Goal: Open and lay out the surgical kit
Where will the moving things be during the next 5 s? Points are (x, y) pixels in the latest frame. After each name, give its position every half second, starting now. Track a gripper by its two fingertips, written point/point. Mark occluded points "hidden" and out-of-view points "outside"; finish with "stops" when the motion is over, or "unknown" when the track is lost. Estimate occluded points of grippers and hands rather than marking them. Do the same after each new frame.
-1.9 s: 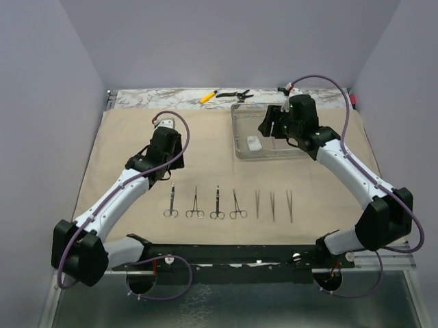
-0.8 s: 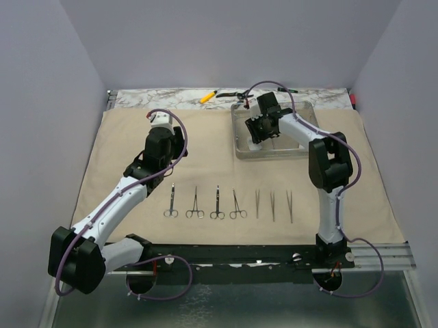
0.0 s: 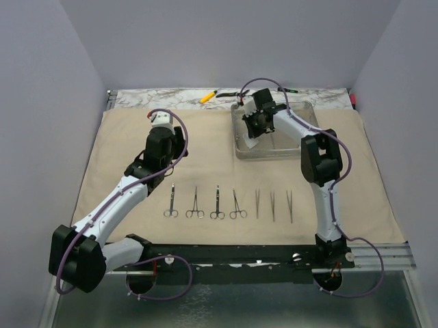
white gauze pad: (250, 140) (254, 134) (245, 132) (207, 144) (197, 149) (207, 151) (216, 153) stops
robot's left gripper: (172, 143)/(185, 142) (171, 141)/(184, 140) (167, 138)/(179, 137) (145, 133)/(158, 131) (139, 138)/(152, 138) (145, 138)/(159, 137) (149, 137)/(163, 135) (153, 138)/(166, 137) (162, 143)/(176, 141) stops
robot's right gripper: (250, 136)/(250, 136) (256, 123)/(256, 123) (252, 119)/(252, 119) (210, 127)/(210, 127) (194, 152)/(194, 152) (215, 145)/(215, 145) (215, 150)/(222, 148) (242, 115)/(252, 115) (292, 135)/(302, 136) (299, 141)/(306, 142) (301, 142)/(301, 142)

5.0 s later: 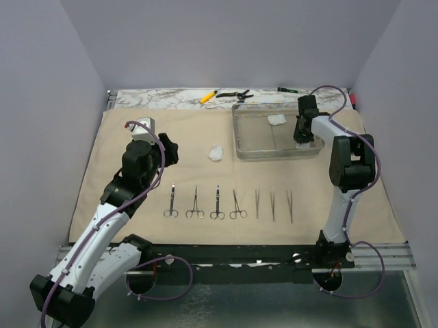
white gauze pad: (303, 143) (302, 139) (257, 127) (212, 135) (201, 149) (198, 152) (201, 150) stops
robot's left gripper: (163, 146)/(176, 144) (162, 145)/(175, 144) (160, 145)/(173, 144) (156, 145)/(170, 144) (157, 146)/(170, 144) (157, 147)/(171, 145) (156, 148)/(170, 146) (157, 148)/(171, 146) (186, 148)/(194, 146) (198, 148)/(204, 146) (197, 148)/(205, 146)
robot's right gripper: (301, 142)/(301, 142) (302, 132)/(302, 132) (265, 115)/(265, 115) (211, 128)/(211, 128) (198, 143)/(198, 143) (195, 146)/(199, 147) (190, 134)/(201, 136) (193, 131)/(202, 133) (232, 133)/(241, 134) (253, 134)/(261, 136) (254, 134)/(262, 135)

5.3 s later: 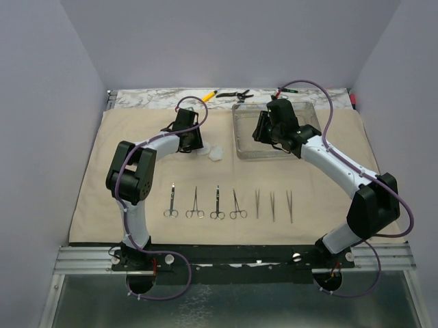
white gauze pad: hidden hidden hidden hidden hidden (276, 120) (276, 120) (278, 120) (270, 117) (255, 112) (220, 131)
robot's left gripper: (196, 147)/(202, 146) (200, 147)/(201, 147) (198, 147)/(198, 147) (195, 151)/(195, 151) (188, 151)/(195, 151) (186, 137)/(194, 137) (184, 141)/(191, 141) (184, 140)/(191, 139) (178, 131)/(186, 130) (161, 130)/(170, 128) (149, 135)/(163, 132)
robot's right gripper: (254, 135)/(261, 136) (253, 136)/(259, 137) (253, 135)/(258, 136) (257, 133)/(262, 134) (269, 121)/(277, 124) (281, 121)/(289, 123) (282, 116)/(289, 117) (284, 118)/(286, 119) (286, 111)/(286, 111) (258, 105)/(258, 105) (184, 136)/(184, 136)

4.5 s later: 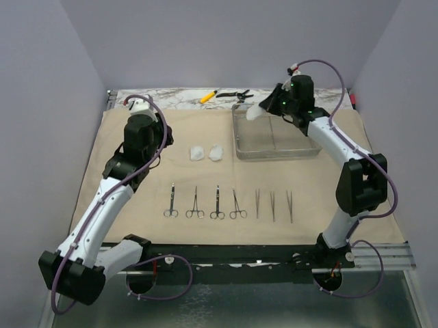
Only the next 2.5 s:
white gauze pad: (255, 112) (220, 131) (185, 150) (177, 157) stops
robot's left gripper: (162, 130)/(170, 128) (149, 135)/(163, 132) (147, 136)/(161, 134) (147, 134)/(162, 132) (143, 133)/(159, 130) (126, 139)/(147, 132)
robot's right gripper: (260, 105)/(260, 105) (185, 135)/(185, 135) (175, 142)/(175, 142) (175, 152)/(177, 150) (172, 139)/(179, 133) (226, 118)/(241, 114)

